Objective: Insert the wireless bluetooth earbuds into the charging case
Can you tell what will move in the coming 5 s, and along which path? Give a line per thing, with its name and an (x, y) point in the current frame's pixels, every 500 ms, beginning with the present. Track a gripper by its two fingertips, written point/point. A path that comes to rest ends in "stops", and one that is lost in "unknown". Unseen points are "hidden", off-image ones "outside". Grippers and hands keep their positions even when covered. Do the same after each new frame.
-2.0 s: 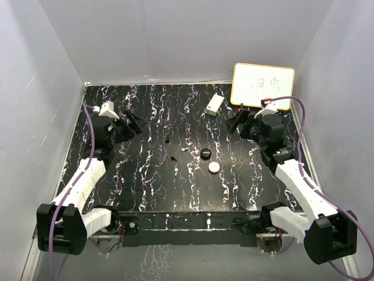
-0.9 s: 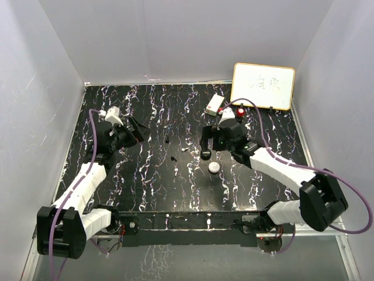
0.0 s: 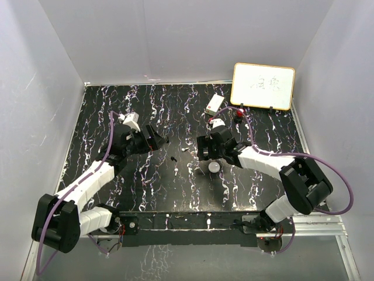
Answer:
white round charging case: (214, 167) (214, 167) (214, 167) hidden hidden hidden hidden hidden hidden hidden (184, 155)
robot's left gripper: (151, 144)/(166, 140) (161, 151)/(177, 148) (164, 152)/(180, 150) (164, 151)/(180, 149) (164, 152)/(179, 150) (163, 152)/(179, 150) (163, 152)/(178, 149) (163, 151)/(178, 149) (163, 152)/(178, 150) (169, 146)/(179, 145) (171, 149)/(180, 147)
robot's right gripper: (198, 154)/(217, 151) (203, 161)/(222, 158) (203, 171)/(222, 166) (203, 173)/(221, 168) (199, 174)/(217, 168) (203, 171)/(218, 166) (206, 170)/(216, 167) (205, 170)/(216, 167) (206, 169)/(216, 166) (192, 159)/(200, 153) (182, 159)/(189, 152)

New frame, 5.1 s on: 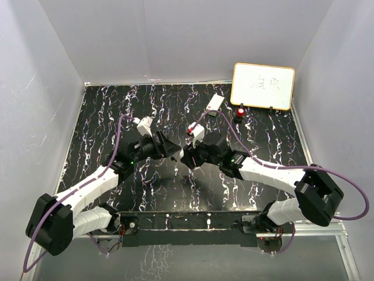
white round charging case: (184, 155) (181, 152) (180, 151) (180, 150) (179, 150) (179, 150) hidden (182, 146) (185, 142) stops
robot's left gripper: (172, 148)/(180, 147) (174, 150)/(181, 149) (176, 151)/(180, 149) (176, 150)/(180, 149) (177, 150)/(179, 149) (177, 150)/(179, 149) (177, 150)/(178, 149) (178, 143)/(179, 143) (182, 142)/(183, 142) (181, 141)/(182, 140) (181, 140)/(182, 139)
robot's right gripper: (181, 159)/(188, 153) (179, 156)/(186, 150) (178, 155)/(185, 149) (177, 155)/(184, 149) (176, 155)/(183, 148) (175, 155)/(183, 148) (175, 153)/(190, 141) (189, 142)/(204, 137) (192, 142)/(201, 140) (189, 141)/(196, 140) (188, 142)/(196, 143)

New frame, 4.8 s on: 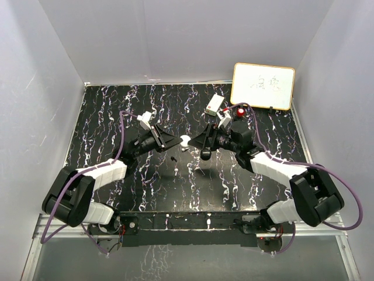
white round charging case: (185, 140) (184, 141) (174, 135) (164, 135) (159, 137) (160, 142) stops
robot's left gripper: (181, 140)/(182, 139) (181, 139)/(182, 138) (171, 133)/(171, 132) (160, 132)/(161, 131) (156, 136)/(156, 134) (158, 140)/(158, 138) stops
robot's right gripper: (188, 142)/(196, 142) (188, 143)/(197, 144) (191, 144)/(201, 145) (194, 144)/(207, 142) (182, 162)/(194, 157) (178, 168)/(187, 164) (175, 170)/(182, 167) (174, 172)/(179, 169) stops

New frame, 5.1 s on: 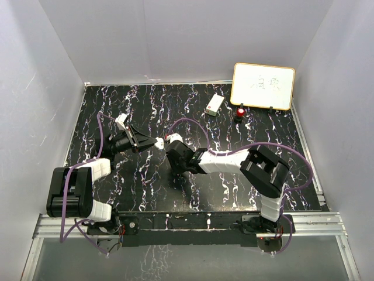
white round charging case: (159, 143) (158, 143) (157, 143) (157, 142) (162, 140) (173, 138) (175, 136) stops
white earbud: hidden hidden hidden hidden hidden (186, 128) (183, 127) (180, 127) (178, 129) stops
robot's left gripper: (156, 141)/(157, 140) (155, 141)/(155, 140) (154, 141)/(154, 139) (154, 141)/(154, 139) (162, 136)/(162, 134) (172, 136)/(172, 133) (174, 133)/(173, 130) stops
robot's right gripper: (173, 170)/(177, 168) (173, 170)/(178, 168) (175, 170)/(178, 168) (180, 166)/(183, 165) (182, 137)/(185, 136) (184, 128)/(187, 126) (181, 127)/(183, 124) (178, 127)/(180, 124) (177, 131)/(178, 127) stops

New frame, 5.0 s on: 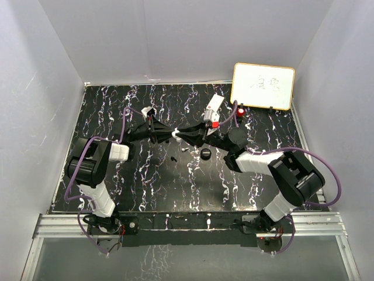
white round charging case: (176, 135) (176, 135) (176, 135) (177, 134) (177, 136) (174, 138) (168, 138) stops
white earbud: (176, 130) (176, 130) (176, 130) (176, 130) (176, 131) (173, 133) (167, 134) stops
robot's left gripper: (176, 132)/(175, 130) (176, 132)/(175, 130) (176, 132)/(175, 129) (176, 132)/(175, 129) (176, 132)/(175, 129) (173, 135)/(172, 132) (167, 136)/(166, 134) (165, 136)/(164, 133) stops
robot's right gripper: (176, 132)/(177, 129) (177, 132)/(178, 129) (177, 132)/(178, 129) (177, 134)/(178, 129) (177, 134)/(183, 119) (190, 112)/(202, 104) (189, 140)/(198, 134) (183, 148)/(190, 142) (180, 150)/(187, 145) stops

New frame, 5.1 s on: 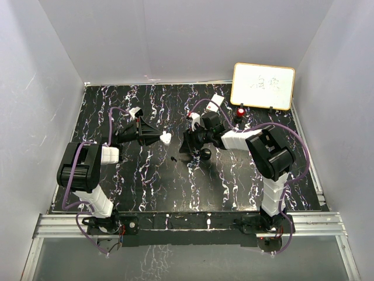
robot's right gripper: (180, 151)/(186, 146) (179, 153)/(185, 148) (178, 154)/(185, 149) (182, 150)/(190, 145) (177, 154)/(185, 147) (179, 151)/(186, 146) (181, 150)/(186, 146) (182, 149)/(185, 147) (183, 149)/(185, 147) (186, 122)/(188, 120) (186, 115)/(189, 112)

